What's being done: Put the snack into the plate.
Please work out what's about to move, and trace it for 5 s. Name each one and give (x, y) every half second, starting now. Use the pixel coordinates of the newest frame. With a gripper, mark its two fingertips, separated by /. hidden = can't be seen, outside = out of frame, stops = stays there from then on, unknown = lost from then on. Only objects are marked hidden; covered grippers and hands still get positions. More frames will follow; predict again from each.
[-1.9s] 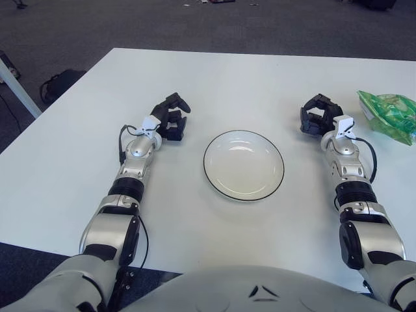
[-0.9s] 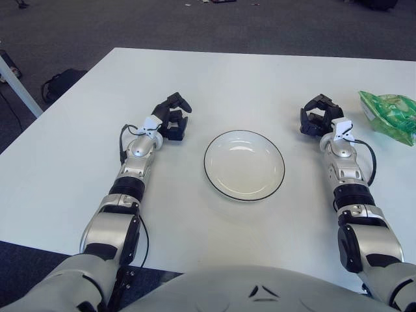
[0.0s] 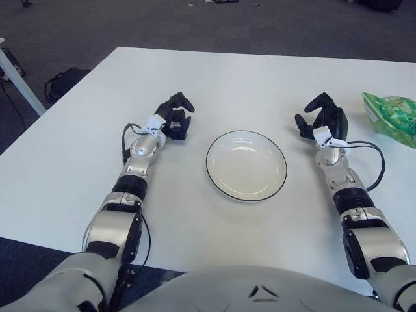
green chip bag: (399, 118) (399, 118) (399, 118) (399, 118) (399, 118) (399, 118) (399, 118) (399, 118) (403, 106) (393, 105) (364, 101)
right gripper: (296, 115)/(305, 111) (312, 116)/(324, 107) (328, 117)/(343, 102) (345, 115)/(364, 94) (367, 107)/(390, 82) (398, 109)/(410, 82) (410, 115)/(415, 93) (410, 119)/(415, 101) (400, 122)/(415, 107) (389, 123)/(398, 109) (370, 124)/(369, 107)

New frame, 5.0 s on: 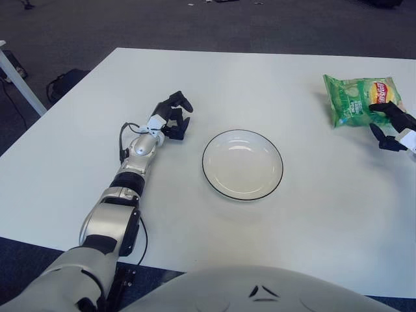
green chip bag: (364, 101) (342, 101) (317, 108) (319, 108) (320, 108) (321, 109) (321, 109) (319, 109) (313, 109) stops
right gripper: (370, 124)/(369, 107) (352, 131)/(346, 111) (338, 146)/(322, 122) (341, 134)/(333, 106) (345, 122)/(344, 90) (340, 111)/(342, 79) (331, 102)/(333, 70) (318, 103)/(317, 73) (299, 118)/(292, 94) stops

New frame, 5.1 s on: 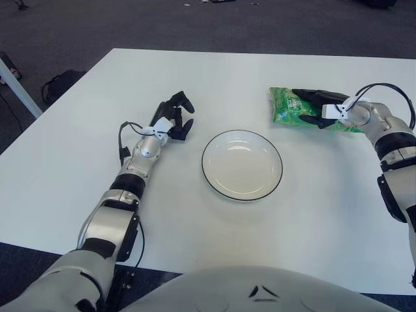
green chip bag: (312, 109) (315, 104) (318, 102) (301, 100) (280, 98) (261, 100) (249, 118) (245, 134) (246, 141) (247, 143) (248, 144)
right gripper: (299, 117)/(292, 90) (302, 112)/(305, 88) (305, 109)/(312, 86) (292, 109)/(294, 83) (274, 110)/(271, 81) (259, 114)/(250, 83) (253, 129)/(239, 104) (256, 146)/(233, 124) (263, 158)/(230, 132) (267, 167)/(225, 131) (275, 167)/(224, 123)

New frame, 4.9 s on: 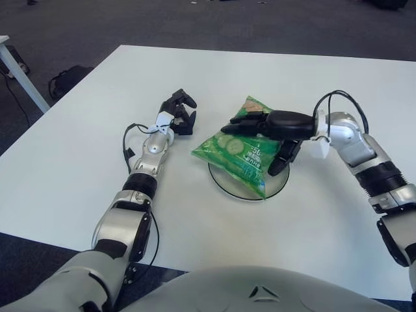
left gripper: (195, 111)/(196, 107) (194, 111)/(195, 107) (193, 110)/(194, 106) (193, 110)/(194, 106) (192, 110)/(194, 106) (191, 110)/(193, 107) (190, 109)/(192, 106) (189, 109)/(191, 106) (186, 108)/(188, 105) (182, 107)/(185, 104) (180, 106)/(184, 104)
right gripper: (270, 174)/(221, 130) (296, 142)/(235, 96) (331, 107)/(263, 74) (318, 97)/(271, 70) (305, 87)/(279, 66) (297, 81)/(289, 65) (305, 88)/(301, 77) (314, 95)/(314, 89) (316, 104)/(318, 101) (312, 111)/(314, 108) (311, 113)/(312, 110)

